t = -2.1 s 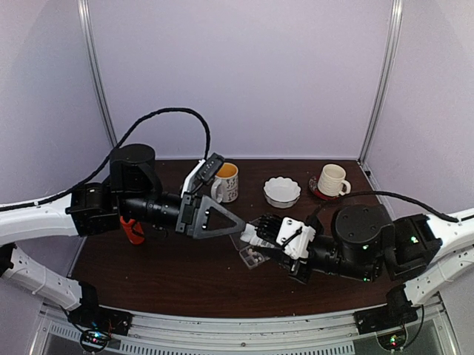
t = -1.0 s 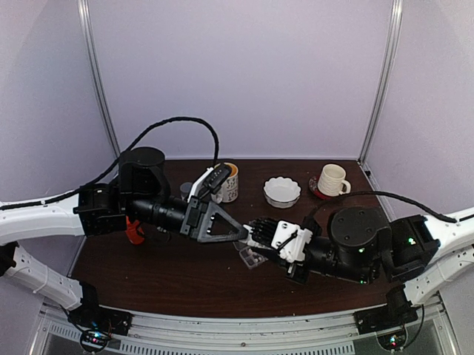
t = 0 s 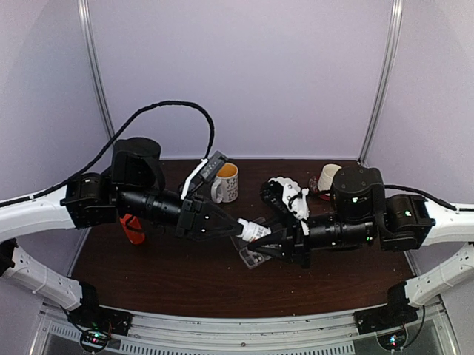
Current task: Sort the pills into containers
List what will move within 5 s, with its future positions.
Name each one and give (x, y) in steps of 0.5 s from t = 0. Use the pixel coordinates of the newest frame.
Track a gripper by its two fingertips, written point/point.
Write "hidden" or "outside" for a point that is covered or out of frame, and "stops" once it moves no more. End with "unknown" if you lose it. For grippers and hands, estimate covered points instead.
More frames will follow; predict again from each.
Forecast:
white pill bottle with orange label: (253, 232) (252, 232) (251, 232) (236, 231) (194, 224) (164, 221) (158, 224) stops
robot's left gripper: (239, 228)/(241, 231) (239, 221)/(240, 236) (241, 224)/(242, 234) (237, 227)/(239, 234) (178, 218)/(186, 221) (155, 219)/(163, 221) (150, 221)/(158, 223) (150, 221)/(163, 224) (163, 209)/(176, 212) (176, 216)/(188, 219) (180, 219)/(191, 222)
robot's right gripper: (249, 246)/(251, 236) (255, 247)/(256, 238) (247, 249)/(248, 239) (246, 252)/(252, 226) (275, 233)/(300, 212) (311, 231)/(340, 219) (319, 223)/(347, 215) stops

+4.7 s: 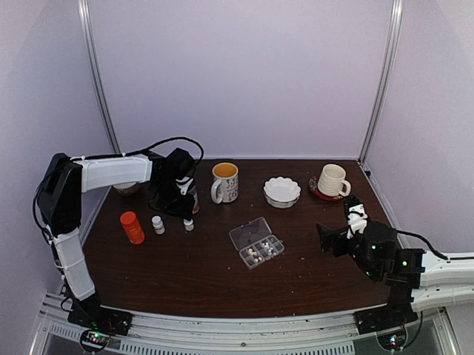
white pill bottle with green label: (188, 223) (188, 223) (192, 219) (215, 211) (239, 204) (261, 197) (260, 198) (258, 199) (260, 202) (260, 206) (256, 208)
white bottle cap: (187, 218) hidden hidden hidden hidden (250, 191) (249, 192) (247, 193) (249, 197) (249, 202) (245, 204)
robot's left gripper: (177, 216)/(190, 219) (181, 219)/(190, 221) (187, 216)/(193, 217) (203, 194)/(208, 195) (242, 199)/(243, 202) (247, 192)/(247, 196) (246, 192)/(246, 196) (244, 193)/(244, 197) (241, 200)/(243, 201) (236, 203)/(241, 203) (238, 191)/(236, 197)
robot's right gripper: (318, 225)/(347, 216) (317, 225)/(346, 216) (315, 227)/(343, 216) (296, 241)/(315, 224) (292, 206)/(291, 197) (276, 206)/(270, 201) (267, 205)/(263, 200) (262, 205)/(261, 203) (261, 209)/(265, 201) (272, 215)/(276, 204) (269, 218)/(270, 210)

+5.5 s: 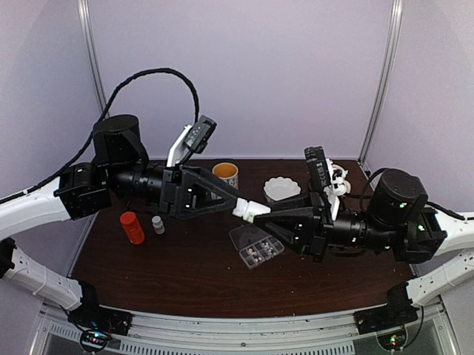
white pill bottle with green label: (252, 211) (250, 210) (250, 211) (250, 211) (255, 210) (261, 212) (265, 212) (263, 206) (251, 212) (240, 219) (235, 220)
white bottle cap: (240, 207) (238, 207) (238, 208) (238, 207) (244, 206) (250, 210) (254, 208) (252, 202) (240, 208) (229, 215) (224, 216)
robot's left gripper: (240, 196)/(235, 202) (240, 201)/(237, 205) (241, 204)/(238, 209) (240, 207)/(239, 209) (244, 207)/(244, 206) (254, 211)/(254, 206) (225, 178)/(221, 179) (170, 159)/(169, 186) (203, 180)/(203, 228) (213, 199)/(204, 240) (221, 200)/(213, 233)
robot's right gripper: (256, 220)/(258, 212) (253, 219)/(256, 212) (254, 218)/(256, 211) (254, 218)/(256, 211) (257, 217)/(261, 206) (266, 222)/(271, 209) (269, 224)/(273, 213) (269, 205)/(272, 202) (258, 219)/(257, 218) (245, 225)/(244, 225) (236, 226)/(235, 225)

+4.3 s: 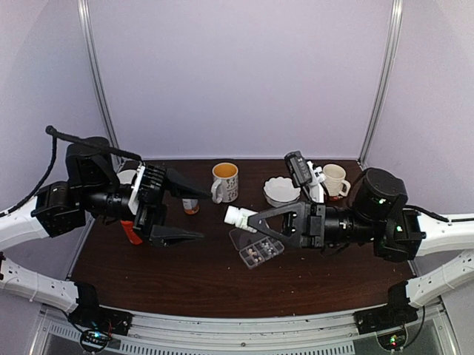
white pill bottle with green label: (242, 219) (237, 219) (232, 220) (228, 220) (232, 215) (236, 214) (239, 221) (242, 229) (239, 236) (219, 243) (212, 241)
white bottle cap: (231, 215) (226, 216) (220, 216) (216, 216) (220, 212) (223, 211) (227, 218) (230, 225) (226, 232) (206, 238) (199, 237)
robot's left gripper: (211, 196)/(204, 236) (218, 201)/(210, 237) (220, 203)/(213, 230) (219, 209)/(216, 224) (219, 209)/(216, 222) (227, 206)/(224, 210) (234, 226)/(234, 223) (217, 201)/(209, 212) (195, 211)/(187, 252) (202, 213)/(195, 256) (201, 215)/(195, 250)
robot's right gripper: (249, 223)/(248, 222) (239, 225)/(238, 225) (235, 224)/(234, 223) (233, 225)/(233, 225) (233, 226)/(233, 223) (239, 226)/(244, 215) (245, 242)/(250, 229) (251, 251)/(256, 238) (243, 245)/(247, 236) (224, 250)/(226, 243) (217, 250)/(219, 243)

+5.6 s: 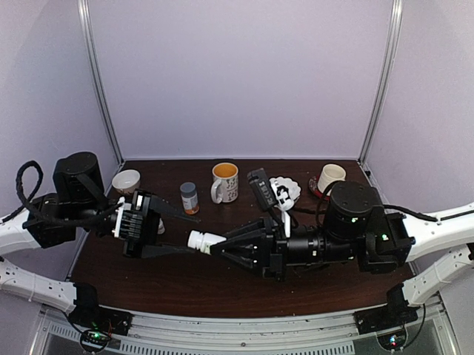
white pill bottle with green label: (207, 243) (207, 241) (217, 227) (233, 231) (257, 228) (278, 216) (275, 227) (280, 243) (283, 245) (283, 243) (282, 241)
white bottle cap: (194, 240) (194, 237) (204, 223) (213, 222) (212, 206) (206, 206) (206, 211) (207, 220) (208, 229) (207, 232) (208, 234)
robot's left gripper: (201, 222)/(196, 250) (200, 230)/(197, 245) (210, 219)/(207, 229) (216, 218)/(215, 219) (214, 206)/(212, 206) (209, 204)/(209, 205) (209, 211)/(210, 213) (209, 225)/(211, 229) (210, 230)/(213, 233) stops
robot's right gripper: (213, 250)/(215, 244) (212, 249)/(214, 243) (222, 237)/(225, 226) (237, 243)/(243, 229) (264, 237)/(271, 225) (283, 224)/(287, 217) (272, 237)/(275, 232) (282, 251)/(285, 247) (282, 250)/(286, 247) (284, 249)/(287, 246) (282, 243)/(286, 241)

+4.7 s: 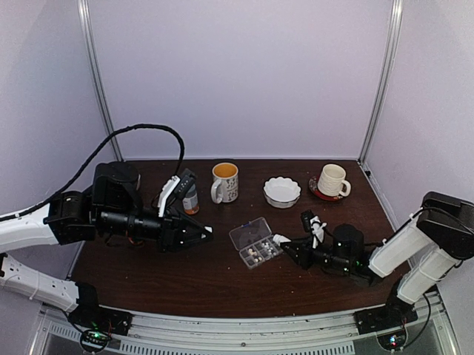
white bottle cap: (207, 232) (209, 235) (210, 237) (210, 237) (211, 239) (212, 241) stops
robot's left gripper: (208, 232)/(211, 236) (210, 235)/(214, 239) (211, 236)/(214, 241) (211, 237)/(214, 241) (212, 238)/(215, 242) (212, 240)/(215, 245) stops

